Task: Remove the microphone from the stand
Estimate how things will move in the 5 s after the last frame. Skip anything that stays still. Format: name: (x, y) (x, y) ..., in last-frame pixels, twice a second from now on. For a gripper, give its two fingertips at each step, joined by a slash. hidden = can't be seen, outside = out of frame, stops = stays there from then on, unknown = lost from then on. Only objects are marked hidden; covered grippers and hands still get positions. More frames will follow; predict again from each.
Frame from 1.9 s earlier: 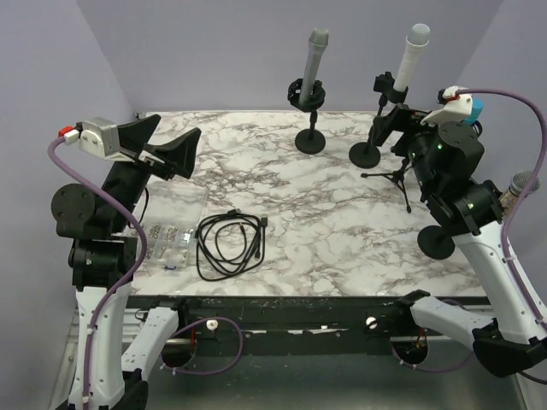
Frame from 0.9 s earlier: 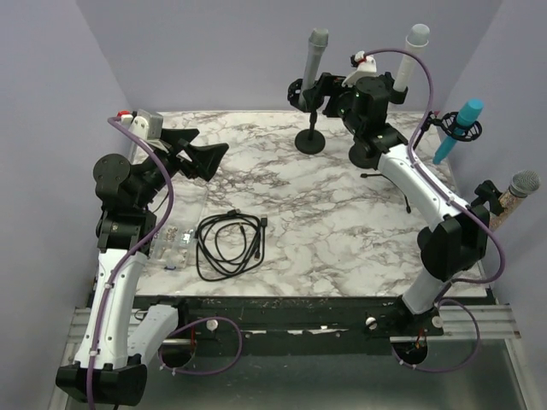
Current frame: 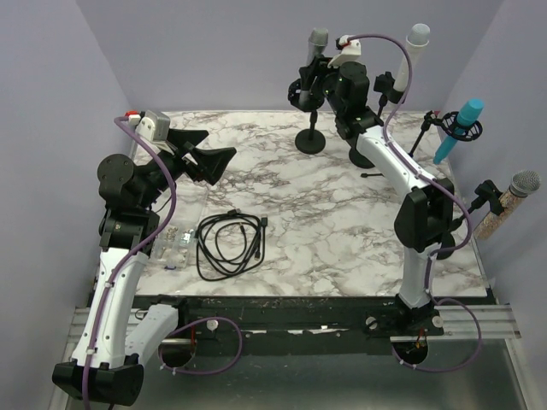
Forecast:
silver microphone: (312, 67) (314, 58) (316, 50) (321, 50) (303, 142) (293, 205) (285, 242) (283, 246) stops
robot's left gripper: (208, 131)/(234, 147) (209, 132)/(235, 147) (210, 133)/(235, 147) (211, 133)/(236, 147) (214, 134)/(238, 148) (219, 138)/(243, 150) stops
robot's right gripper: (301, 69)/(316, 69) (305, 68)/(316, 68) (308, 53)/(319, 53) (311, 55)/(321, 55) (297, 143)/(304, 144) (285, 221)/(293, 224) (279, 242)/(286, 245) (278, 245)/(286, 248) (275, 243)/(287, 247) (272, 218)/(290, 222) (297, 128)/(316, 131)

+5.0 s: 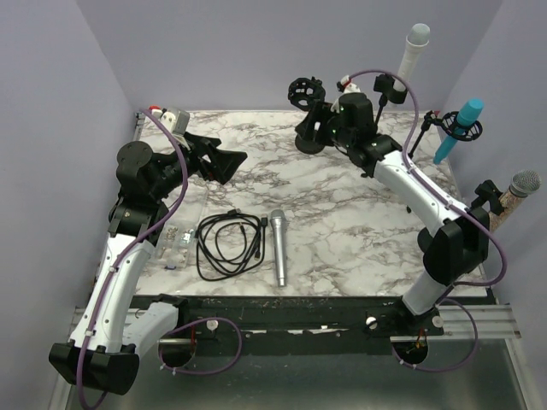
robot's right gripper: (296, 129)/(316, 132) (304, 74)/(324, 75) (313, 73)/(325, 74) (313, 72)/(321, 74) (315, 79)/(321, 79) (316, 78)/(321, 78) (317, 88)/(320, 87) (316, 91)/(319, 90) (312, 102)/(319, 100) (315, 99)/(336, 95) (335, 76)/(367, 76)

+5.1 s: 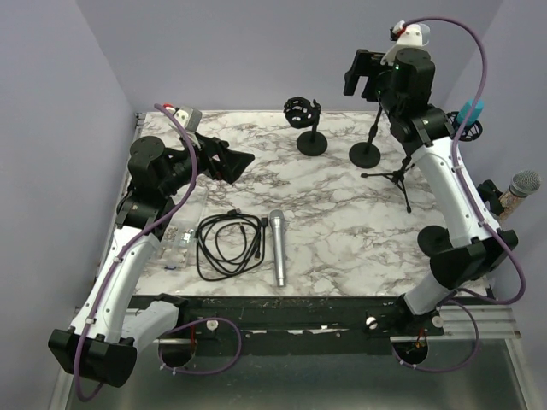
white microphone: (409, 62) (409, 62) (409, 62) (407, 62) (402, 62) (388, 68) (361, 78) (317, 90) (292, 96) (292, 94) (300, 99)
round-base stand with ring clip: (376, 122) (376, 122) (376, 122) (376, 122) (372, 123) (358, 130) (331, 144) (292, 161) (279, 168) stops
robot's left gripper: (229, 143)/(253, 154) (230, 143)/(254, 155) (231, 144)/(255, 155) (232, 144)/(255, 155) (234, 145)/(257, 157) (236, 146)/(259, 158) (240, 144)/(261, 157) (245, 137)/(266, 151) (251, 130)/(272, 145) (258, 124)/(278, 140) (259, 125)/(279, 140)
robot's right gripper: (349, 74)/(383, 76) (385, 70)/(420, 81) (385, 67)/(415, 77) (390, 71)/(412, 78) (391, 78)/(402, 81) (375, 84)/(387, 85) (347, 96)/(357, 95) (304, 111)/(312, 107) (283, 117)/(291, 111) (283, 114)/(291, 109) (284, 101)/(301, 92)

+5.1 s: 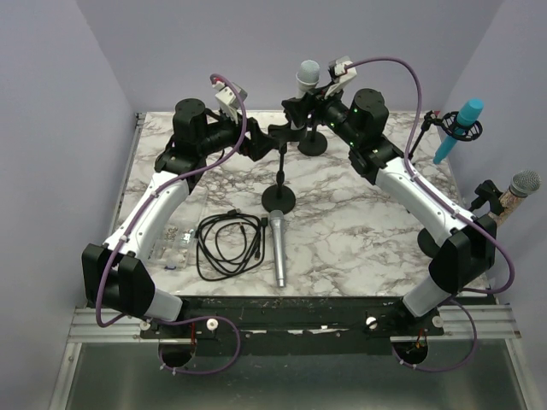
white microphone: (301, 99) (302, 97) (302, 96) (304, 82) (319, 67) (359, 82) (348, 154) (337, 179) (325, 202) (317, 224) (309, 240)
round-base stand with ring clip: (281, 170) (282, 169) (282, 168) (281, 165) (281, 165) (281, 169) (281, 171) (283, 173) (285, 177) (288, 182) (288, 183)
robot's left gripper: (259, 125)/(278, 140) (264, 127)/(284, 144) (272, 130)/(287, 141) (274, 127)/(277, 129) (272, 128)/(276, 132) (272, 137)/(278, 142) (276, 143)/(284, 148) (269, 145)/(278, 150) (272, 163)/(281, 167) (270, 191)/(283, 196) (260, 179)/(284, 189)
robot's right gripper: (285, 100)/(301, 92) (286, 100)/(296, 95) (286, 99)/(296, 94) (285, 86)/(295, 81) (298, 56)/(310, 52) (344, 75)/(357, 74) (334, 156)/(345, 155) (316, 191)/(326, 190) (309, 200)/(317, 199) (303, 225)/(310, 225) (290, 239)/(297, 240)

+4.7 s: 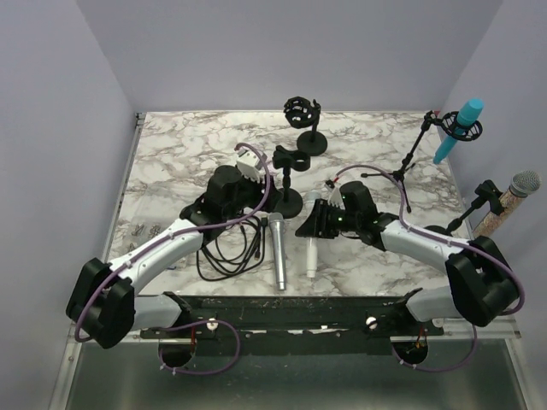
white microphone: (313, 235) (307, 243) (295, 251) (287, 255) stops
robot's left gripper: (266, 187)/(282, 194) (257, 153)/(282, 161) (287, 153)/(296, 155) (297, 155)/(299, 156) (296, 161)/(297, 161) (284, 148)/(304, 150) (257, 141)/(282, 151) (248, 154)/(274, 165) (251, 153)/(277, 164) (255, 154)/(280, 165) (256, 155)/(280, 166)
robot's right gripper: (297, 233)/(304, 234) (289, 246)/(296, 247) (288, 246)/(299, 248) (288, 243)/(300, 245) (291, 239)/(304, 241) (298, 220)/(317, 219) (323, 176)/(346, 176) (389, 110)/(415, 118) (447, 86)/(482, 104) (466, 93)/(499, 111) (458, 108)/(484, 120)

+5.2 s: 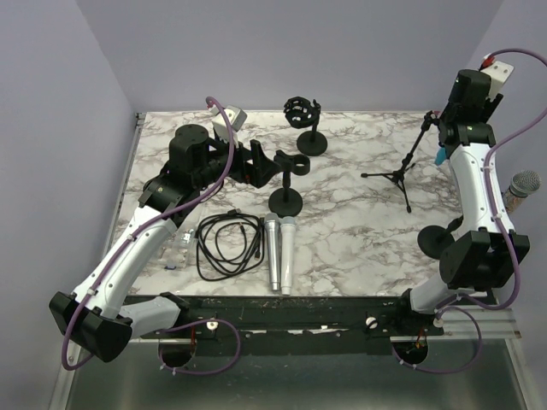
blue microphone: (458, 131) (472, 100) (458, 90) (432, 87) (386, 133) (339, 206) (312, 249) (307, 252) (302, 253) (306, 252) (316, 254)
robot's right gripper: (462, 110)/(479, 118) (476, 79)/(494, 88) (490, 61)/(510, 71) (469, 46)/(488, 55) (353, 117)/(365, 120) (318, 214)/(329, 217) (307, 223)/(318, 227) (303, 227)/(313, 231) (297, 227)/(311, 233) (315, 208)/(337, 212) (366, 168)/(391, 178)

